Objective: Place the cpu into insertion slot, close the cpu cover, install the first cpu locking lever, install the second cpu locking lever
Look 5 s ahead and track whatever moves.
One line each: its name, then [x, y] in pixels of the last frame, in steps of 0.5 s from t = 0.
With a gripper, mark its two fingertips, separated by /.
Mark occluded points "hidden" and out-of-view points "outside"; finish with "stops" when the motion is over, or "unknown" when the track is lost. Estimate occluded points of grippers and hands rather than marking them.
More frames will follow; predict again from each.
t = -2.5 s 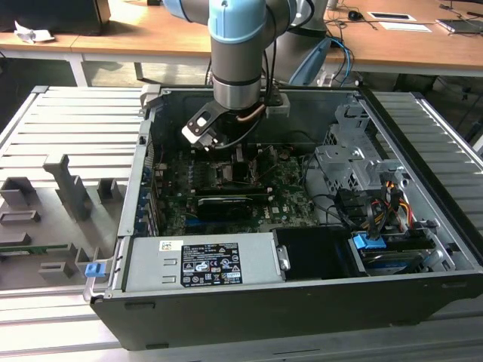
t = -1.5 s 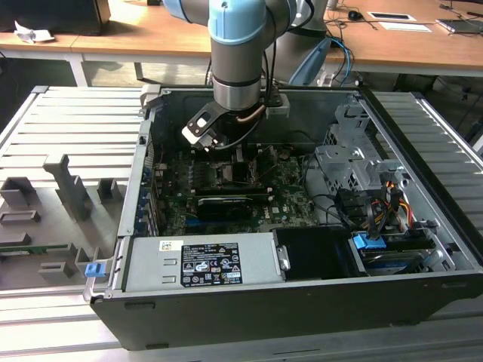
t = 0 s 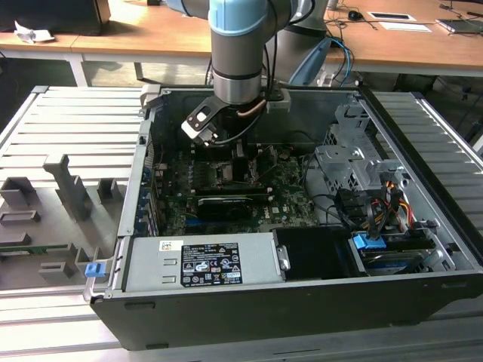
gripper: [238, 181]/[236, 163] [238, 179]/[236, 161] [238, 176]/[236, 163] [237, 171]/[237, 168] [237, 169]/[237, 168] [237, 168]/[237, 168] [237, 168]/[237, 168] [238, 167]/[238, 167] [239, 167]/[239, 167] [239, 167]/[239, 167] [240, 161]/[240, 161]

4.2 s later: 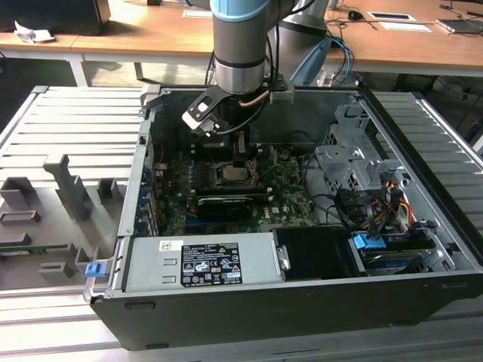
gripper: [239, 167]/[239, 167] [240, 166]/[240, 166] [240, 160]/[240, 160] [243, 160]/[243, 160] [248, 160]/[248, 160] [249, 159]/[249, 158] [249, 157]/[249, 156] [250, 156]/[250, 156] [252, 156]/[252, 156] stops

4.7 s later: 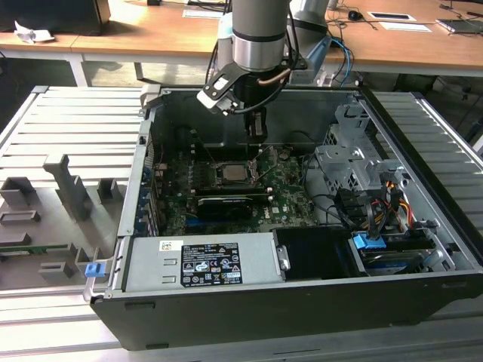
gripper: [252, 153]/[252, 153] [254, 153]/[254, 153] [254, 150]/[254, 149] [255, 150]/[255, 149] [256, 150]/[256, 149] [257, 149]/[257, 149] [259, 149]/[259, 149] stops

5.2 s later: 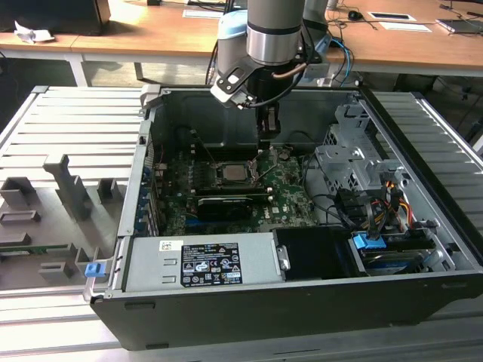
gripper: [263, 149]/[263, 149] [264, 149]/[264, 149] [267, 150]/[267, 149] [269, 150]/[268, 150] [269, 151]/[269, 150] [270, 151]/[270, 151] [270, 151]/[270, 151] [272, 152]/[272, 151] [275, 151]/[274, 151] stops

